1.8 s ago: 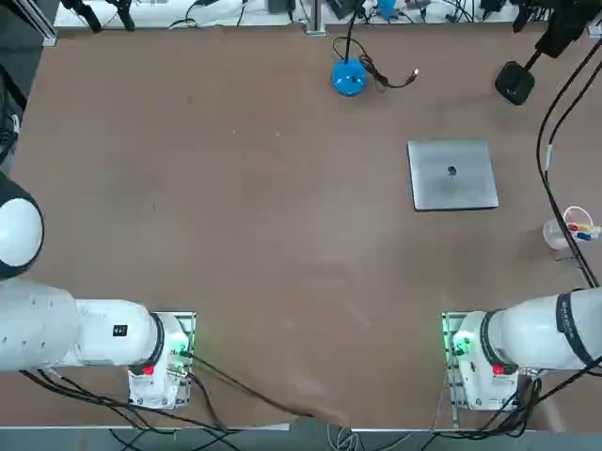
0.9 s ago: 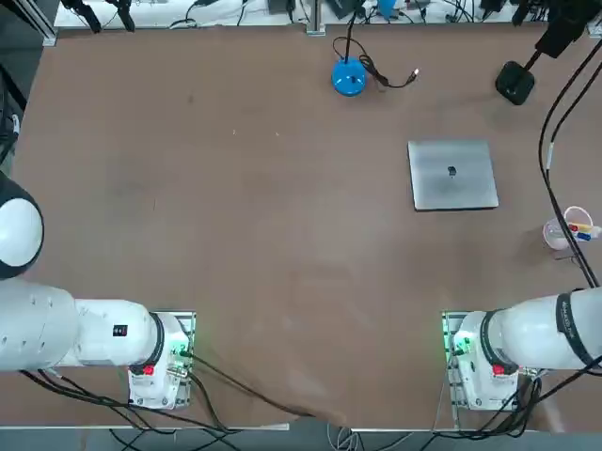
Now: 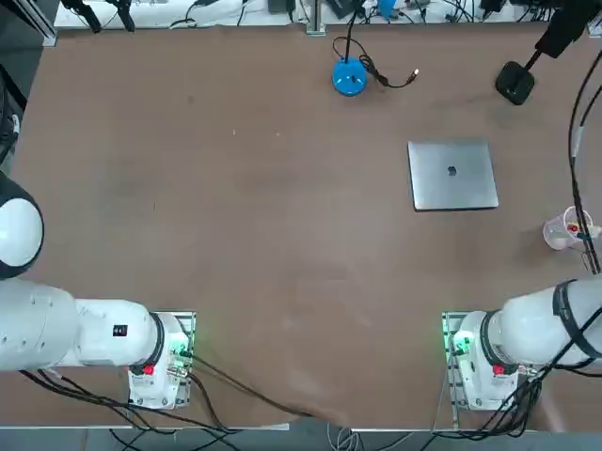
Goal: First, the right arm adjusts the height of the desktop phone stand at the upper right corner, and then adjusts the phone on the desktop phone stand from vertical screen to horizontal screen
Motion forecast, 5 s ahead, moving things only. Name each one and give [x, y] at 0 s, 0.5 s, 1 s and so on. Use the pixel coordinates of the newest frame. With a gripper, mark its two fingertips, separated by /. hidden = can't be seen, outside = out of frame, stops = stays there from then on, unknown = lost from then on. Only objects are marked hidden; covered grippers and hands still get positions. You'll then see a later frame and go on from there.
right gripper: outside outside outside outside outside outside [554, 9]/[588, 19] [553, 15]/[584, 26] [551, 21]/[579, 34] [552, 22]/[578, 35] [548, 28]/[573, 42]

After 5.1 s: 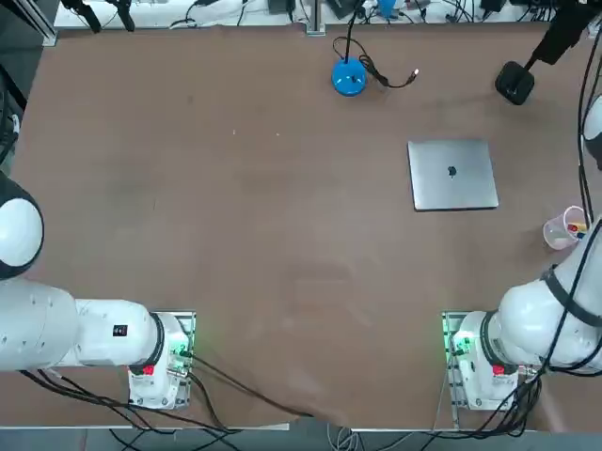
black smartphone: [557, 39] [551, 47] [546, 54] [545, 56] [545, 57] [545, 57] [545, 57] [545, 57] hidden hidden hidden
right gripper: [546, 30]/[572, 44] [540, 40]/[564, 54] [533, 49]/[557, 63] [530, 50]/[556, 65] [527, 47]/[556, 64] [526, 46]/[557, 63] outside outside outside outside outside

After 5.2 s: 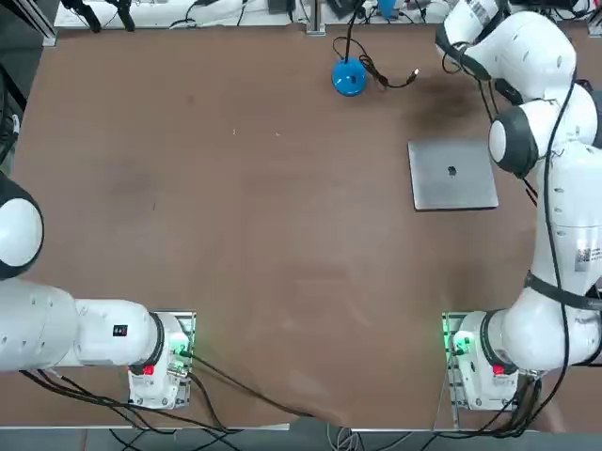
right gripper: [520, 17]/[553, 26] [522, 26]/[555, 39] [524, 37]/[557, 53] [526, 43]/[558, 59] [528, 46]/[559, 63] [530, 49]/[558, 66] [532, 51]/[555, 65] stops

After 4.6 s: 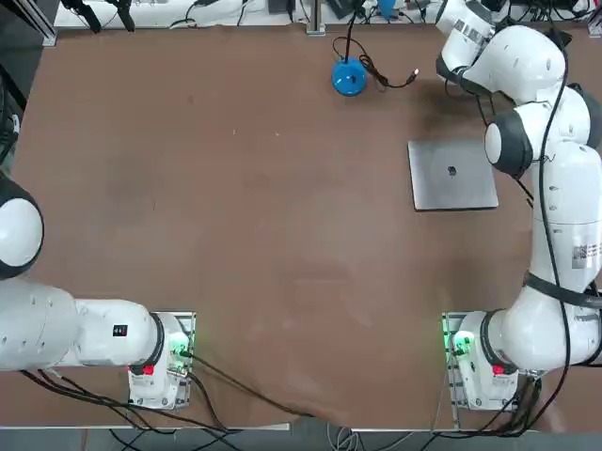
right gripper: [531, 49]/[554, 63] [531, 47]/[553, 62] [530, 46]/[553, 60] [529, 45]/[552, 59] [529, 42]/[551, 58] [528, 40]/[549, 56] [528, 38]/[546, 56] [528, 36]/[545, 56] [530, 34]/[540, 58] [531, 33]/[537, 59] [532, 32]/[534, 59]

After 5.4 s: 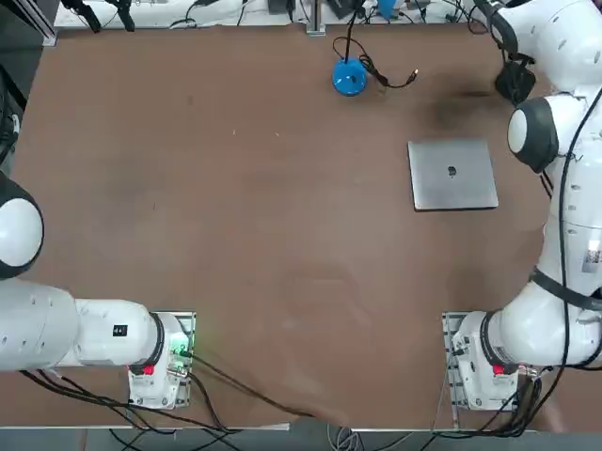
right gripper: [533, 32]/[532, 59] [534, 31]/[530, 59] [534, 31]/[529, 59] [535, 31]/[528, 59] [536, 31]/[527, 59] [537, 31]/[527, 58] [537, 31]/[526, 58] [539, 31]/[527, 58] [541, 31]/[526, 57] [544, 31]/[524, 55] [546, 20]/[520, 44]

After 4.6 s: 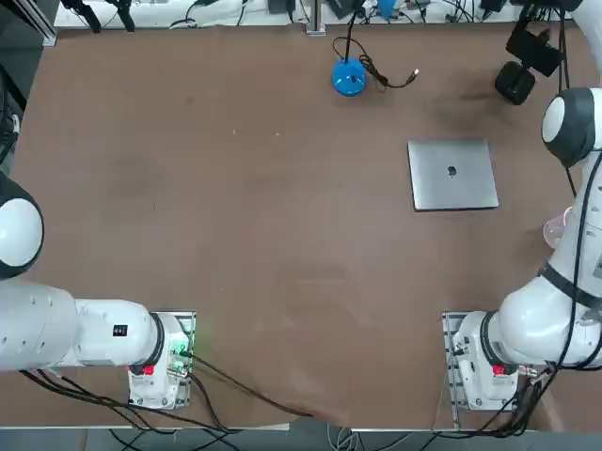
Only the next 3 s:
right gripper: [545, 31]/[523, 54] [547, 17]/[519, 41] [547, 9]/[516, 34] outside outside [523, 23]/[557, 17] [522, 37]/[556, 28]

